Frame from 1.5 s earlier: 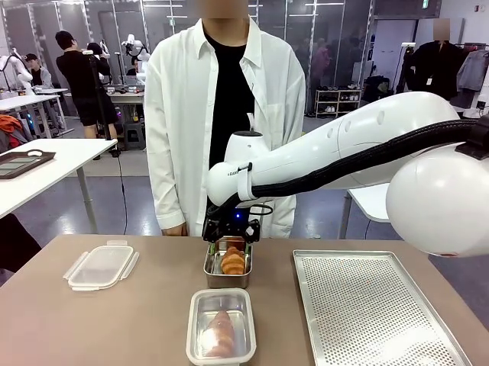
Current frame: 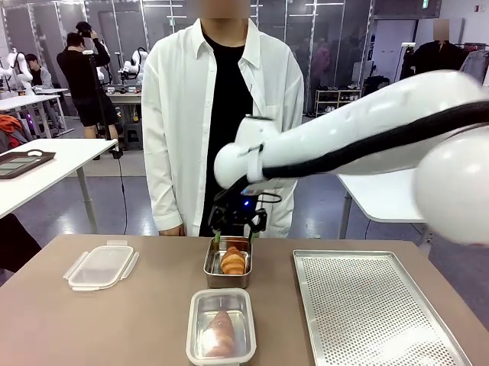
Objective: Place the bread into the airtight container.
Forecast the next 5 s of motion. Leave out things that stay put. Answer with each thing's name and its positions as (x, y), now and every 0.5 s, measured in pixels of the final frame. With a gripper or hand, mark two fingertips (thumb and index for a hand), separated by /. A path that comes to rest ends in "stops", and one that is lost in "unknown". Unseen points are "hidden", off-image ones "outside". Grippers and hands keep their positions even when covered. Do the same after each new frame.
translucent plastic lid: (102, 266) (102, 266) (102, 266) (136, 256) (229, 240) (229, 255) stops
hand on the left: (183, 239)/(176, 249) (161, 248)/(148, 252) (139, 257)/(120, 256) (155, 241)/(144, 246) (202, 235)/(197, 243) (207, 247)/(199, 256) (211, 249)/(201, 261) (214, 252)/(203, 268) (225, 262)/(231, 280) (200, 251)/(201, 266) (174, 241)/(170, 251)
hand on the right: outside outside (226, 223)/(224, 234) (225, 215)/(224, 227) (250, 234)/(259, 244) (247, 251)/(258, 262) (243, 247)/(253, 265) (222, 226)/(228, 247) (224, 235)/(225, 249) (243, 236)/(247, 247) (262, 236)/(268, 244)
robot's right gripper: (248, 243)/(218, 241) (310, 215)/(278, 214) (398, 196)/(369, 199) (486, 171)/(459, 171) outside/(473, 179) outside/(475, 173) stops

